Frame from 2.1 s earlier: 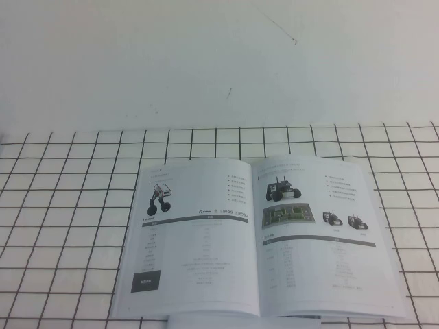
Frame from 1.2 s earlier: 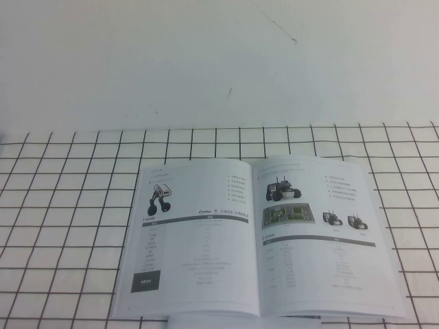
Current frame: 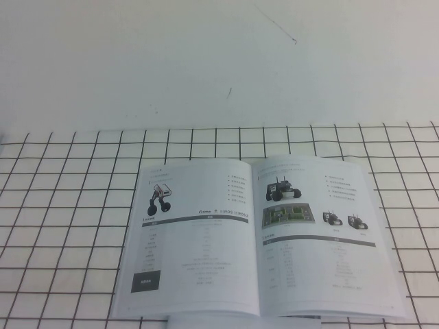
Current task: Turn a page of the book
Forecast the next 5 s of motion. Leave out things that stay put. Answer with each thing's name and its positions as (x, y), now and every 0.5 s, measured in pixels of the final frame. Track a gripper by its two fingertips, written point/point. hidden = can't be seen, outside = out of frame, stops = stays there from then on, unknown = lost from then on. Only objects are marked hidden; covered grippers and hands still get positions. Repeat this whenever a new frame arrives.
open illustrated book: (259, 239) (259, 239) (259, 239) (259, 239) (259, 239) (259, 239) (259, 239) (259, 238) (264, 236) (268, 234) (268, 234)
robot's left gripper: outside outside outside (73, 229)/(74, 229) (182, 230)/(182, 230) (175, 237)/(175, 237) (176, 249)/(176, 249) (176, 249)/(176, 249) (191, 244)/(191, 244) (214, 224)/(214, 224) (212, 242)/(212, 242)
robot's right gripper: outside outside outside outside outside (409, 226)/(432, 221) (352, 227)/(372, 225) (363, 237)/(385, 235) (362, 250)/(383, 248) (363, 250)/(383, 248) (374, 245)/(396, 242)

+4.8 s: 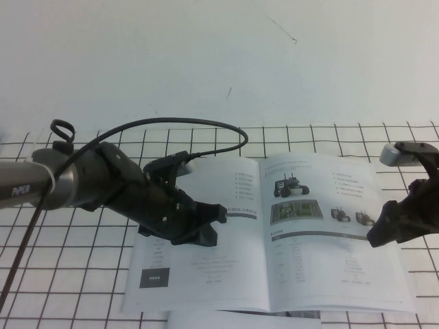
robot's left gripper: (213, 239)/(213, 239) (212, 242)/(212, 242) (212, 242)/(212, 242) (212, 242)/(212, 242) (212, 242)/(212, 242) (212, 242)/(212, 242) (243, 231)/(243, 231) (243, 240)/(244, 240) stops
robot's right gripper: (373, 242)/(395, 239) (372, 253)/(394, 251) (349, 235)/(369, 237) (370, 225)/(392, 225) (369, 242)/(391, 243) (347, 225)/(365, 229) (363, 220)/(381, 221) (369, 223)/(390, 223) (371, 231)/(393, 232) (367, 234)/(389, 235) (369, 238)/(390, 238)

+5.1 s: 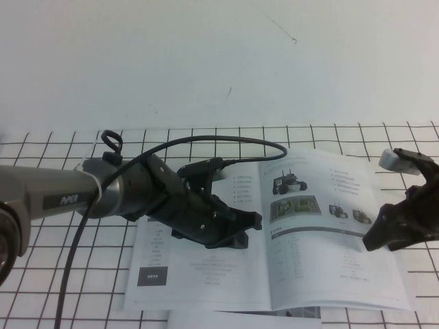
robot's left gripper: (242, 242)/(242, 242) (242, 242)/(242, 242) (242, 242)/(242, 242) (242, 242)/(242, 242) (242, 242)/(242, 242) (243, 244)/(243, 244) (231, 205)/(231, 205) (197, 175)/(198, 175) (176, 173)/(176, 173) (147, 161)/(147, 161) (143, 162)/(143, 162)
robot's right gripper: (368, 246)/(389, 247) (374, 246)/(394, 250) (373, 243)/(392, 248) (363, 223)/(379, 228) (368, 206)/(383, 210) (349, 194)/(363, 199) (308, 177)/(321, 183) (267, 167)/(280, 172) (236, 166)/(249, 168) (241, 155)/(243, 155) (237, 201)/(237, 201)

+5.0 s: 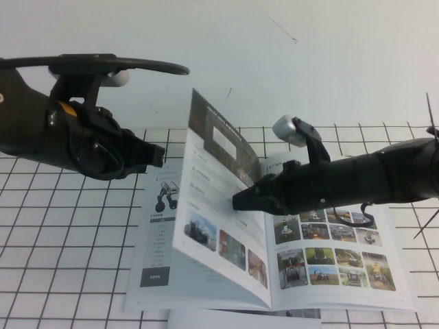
robot's left gripper: (143, 162)/(143, 162) (159, 168)/(160, 168) (187, 169)/(188, 169) (210, 207)/(210, 207) (202, 223)/(203, 223) (173, 87)/(173, 87) (66, 75)/(66, 75) (18, 100)/(18, 100) (21, 105)/(22, 105) outside outside
robot's right gripper: (237, 201)/(237, 201) (235, 238)/(235, 238) (245, 207)/(245, 207) (356, 184)/(356, 184) outside outside outside outside stops

